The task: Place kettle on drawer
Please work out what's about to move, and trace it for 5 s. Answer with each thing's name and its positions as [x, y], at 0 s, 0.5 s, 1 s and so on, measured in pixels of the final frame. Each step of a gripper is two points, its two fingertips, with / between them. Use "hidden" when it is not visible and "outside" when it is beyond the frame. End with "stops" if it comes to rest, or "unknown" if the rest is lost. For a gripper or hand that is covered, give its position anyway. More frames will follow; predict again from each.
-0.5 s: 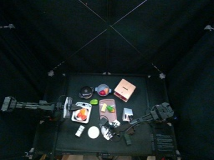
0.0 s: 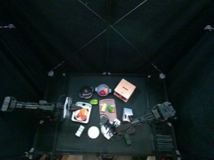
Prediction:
white kettle: [107, 132] [116, 116] [124, 101] [131, 90] [132, 87] [128, 87] [125, 87] [123, 88] [123, 88] stops
right gripper: [108, 133]/[106, 131] [116, 117]/[114, 115] [123, 101]/[122, 99] [130, 91]/[130, 88] [130, 87]/[130, 85] [127, 86]/[127, 84] [124, 86]/[125, 84] [122, 87]/[123, 84] [123, 87]/[123, 84] [124, 87]/[124, 84] [124, 87]/[125, 84]

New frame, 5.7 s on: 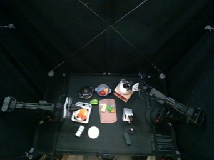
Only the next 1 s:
right gripper: [124, 88]/[127, 83] [122, 87]/[125, 82] [119, 90]/[123, 84]

